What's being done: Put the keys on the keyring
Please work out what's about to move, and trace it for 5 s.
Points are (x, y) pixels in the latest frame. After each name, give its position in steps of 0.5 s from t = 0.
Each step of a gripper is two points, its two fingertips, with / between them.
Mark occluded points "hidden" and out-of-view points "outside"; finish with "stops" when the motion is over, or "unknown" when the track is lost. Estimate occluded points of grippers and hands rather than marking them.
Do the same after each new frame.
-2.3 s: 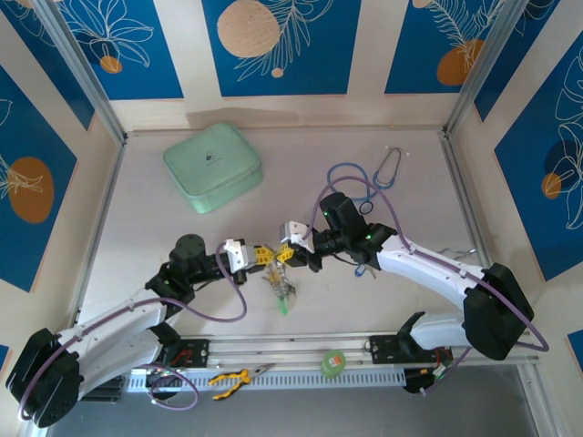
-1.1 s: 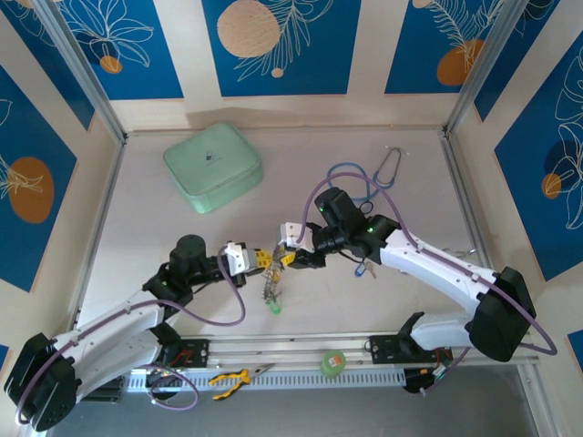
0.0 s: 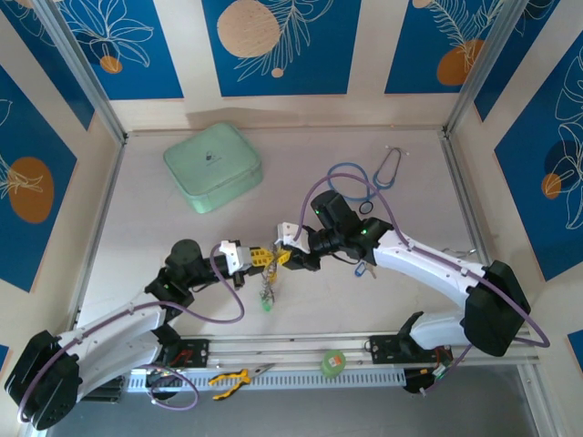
key with large green tag: (267, 303) (271, 304) (272, 305) (281, 303) (272, 308) (274, 305) (276, 302) (277, 303) (276, 304) (268, 306) (277, 302)
key with black tag: (271, 295) (281, 296) (285, 295) (293, 294) (289, 296) (289, 295) (289, 293) (290, 295) (290, 296) (286, 298) (292, 293)
robot's right gripper: (279, 262)/(278, 257) (279, 261)/(278, 254) (277, 258)/(277, 258) (282, 259)/(282, 259) (276, 261)/(276, 261) (286, 257)/(286, 247) (281, 262)/(280, 253) (278, 259)/(278, 258) (280, 259)/(280, 259) (278, 262)/(277, 259) (283, 265)/(283, 255)

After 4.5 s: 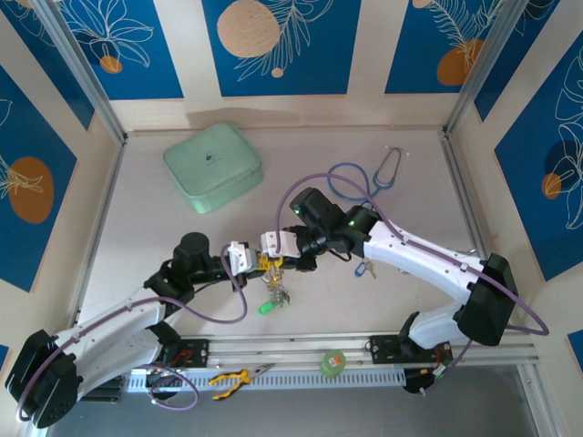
key with large green tag: (268, 306) (277, 302) (274, 303) (280, 303) (274, 303) (260, 303) (293, 303) (297, 304) (286, 307) (276, 304) (275, 305)
key with yellow tag: (271, 280) (271, 281) (274, 282) (277, 285) (279, 287) (281, 287) (284, 288) (279, 292) (272, 296) (268, 294) (267, 293)
robot's right gripper: (277, 262)/(277, 259) (283, 265)/(283, 255) (284, 260)/(284, 258) (282, 264)/(282, 258) (285, 263)/(285, 258) (281, 265)/(281, 261) (291, 271)/(291, 259) (283, 276)/(282, 264) (288, 264)/(288, 262) (285, 265)/(285, 265) (290, 263)/(290, 263)

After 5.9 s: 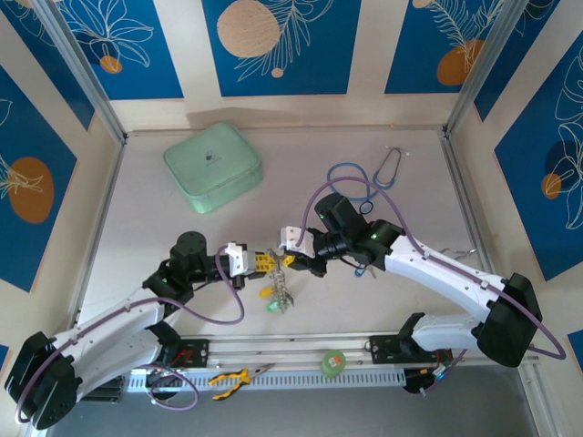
large metal keyring disc: (279, 280) (280, 279) (280, 278) (279, 278) (278, 277) (279, 276) (282, 275) (286, 268) (242, 261) (258, 263) (274, 265)
key with large green tag: (273, 306) (275, 305) (274, 306) (274, 305) (273, 304) (274, 303) (280, 302) (287, 297) (250, 292) (251, 288) (252, 284)
key with yellow tag: (267, 292) (268, 291) (267, 291) (267, 291) (266, 290) (266, 290) (268, 290) (279, 287) (239, 290) (241, 283) (243, 275)
key with small green tag: hidden hidden hidden hidden hidden hidden hidden (291, 301) (260, 285) (271, 281) (283, 277)
key with black tag: (290, 300) (289, 299) (290, 298) (290, 298) (290, 296) (292, 293) (298, 289) (300, 287) (262, 273) (276, 280) (289, 286)
robot's left gripper: (275, 264)/(275, 264) (275, 263)/(275, 263) (275, 263)/(275, 263) (275, 262)/(275, 262) (274, 261)/(274, 261) (273, 259)/(273, 259) (274, 258)/(275, 260) (247, 229)/(263, 261) (189, 214)/(224, 221) (187, 217)/(222, 219) (200, 220)/(234, 223)
robot's right gripper: (285, 260)/(285, 260) (290, 260)/(290, 260) (289, 259)/(289, 259) (287, 258)/(287, 257) (286, 267)/(286, 266) (288, 258)/(288, 258) (289, 256)/(289, 256) (289, 248)/(289, 248) (248, 238)/(248, 238) (288, 252)/(288, 251) (327, 262)/(327, 258)

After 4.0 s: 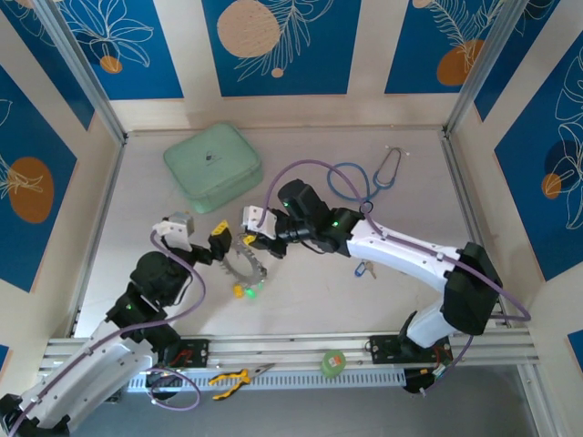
large metal keyring disc: (242, 261) (258, 263) (274, 265) (286, 266) stops
key with large green tag: (250, 292) (251, 288) (252, 284) stops
key with yellow tag: (239, 290) (241, 283) (243, 275) (245, 269) stops
key with small green tag: (260, 285) (271, 281) (283, 277) (292, 273) stops
key with black tag: (262, 273) (276, 280) (289, 286) (300, 291) stops
robot's left gripper: (190, 214)/(225, 221) (187, 217)/(222, 219) (200, 220)/(234, 222) (211, 220)/(244, 225) (219, 222)/(250, 226) (226, 225)/(255, 229) (219, 228)/(249, 231) (218, 235)/(247, 237) stops
robot's right gripper: (248, 238)/(248, 238) (287, 251)/(287, 251) (326, 262)/(327, 258) (323, 255)/(326, 248) (317, 250)/(322, 249) (320, 269)/(327, 264) (315, 267)/(321, 262) (311, 270)/(318, 266) (308, 273)/(315, 269) (312, 271)/(317, 268) (314, 270)/(319, 266)

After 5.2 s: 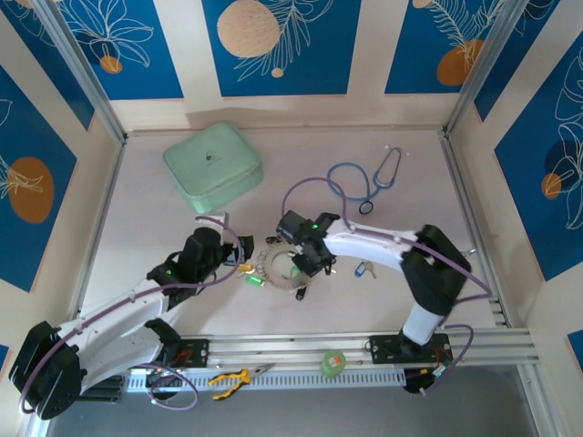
large metal keyring disc: (286, 266) (286, 266) (286, 266) (285, 265) (283, 265) (280, 263) (273, 265) (265, 270) (261, 277) stops
key with large green tag: (253, 280) (253, 280) (253, 280) (253, 280) (253, 280) (252, 280) (249, 283) (245, 288) (242, 295) (238, 298) (238, 299)
key with yellow tag: (245, 269) (245, 269) (245, 269) (245, 269) (245, 269) (244, 269) (238, 269) (230, 273) (227, 275) stops
key with small green tag: (292, 273) (292, 273) (292, 273) (292, 273) (290, 274) (288, 273) hidden (267, 285) stops
key with black tag: (276, 238) (276, 238) (276, 238) (275, 237) (273, 236) (271, 234) (269, 234) (267, 238) (264, 241) stops
silver key with yellow tag: (325, 266) hidden (325, 266) (325, 265) (324, 265) (322, 263) hidden hidden hidden (284, 250) (284, 250)
robot's right gripper: (312, 267)/(318, 262) (313, 270)/(319, 264) (312, 273)/(318, 266) (311, 275)/(318, 267) (313, 271)/(317, 266) (311, 268)/(314, 264) (308, 268)/(308, 267) (293, 273)/(294, 273) (294, 282)/(294, 282) (293, 281)/(298, 275) (291, 264)/(297, 261)

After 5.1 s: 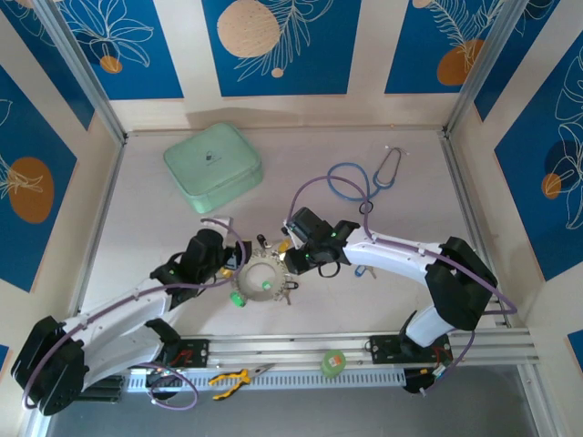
robot's left gripper: (223, 239)/(246, 243) (230, 242)/(249, 243) (229, 255)/(242, 255) (234, 253)/(242, 253) (240, 255)/(246, 254) (244, 254)/(248, 254) (247, 254)/(250, 254) (250, 254)/(253, 254) stops

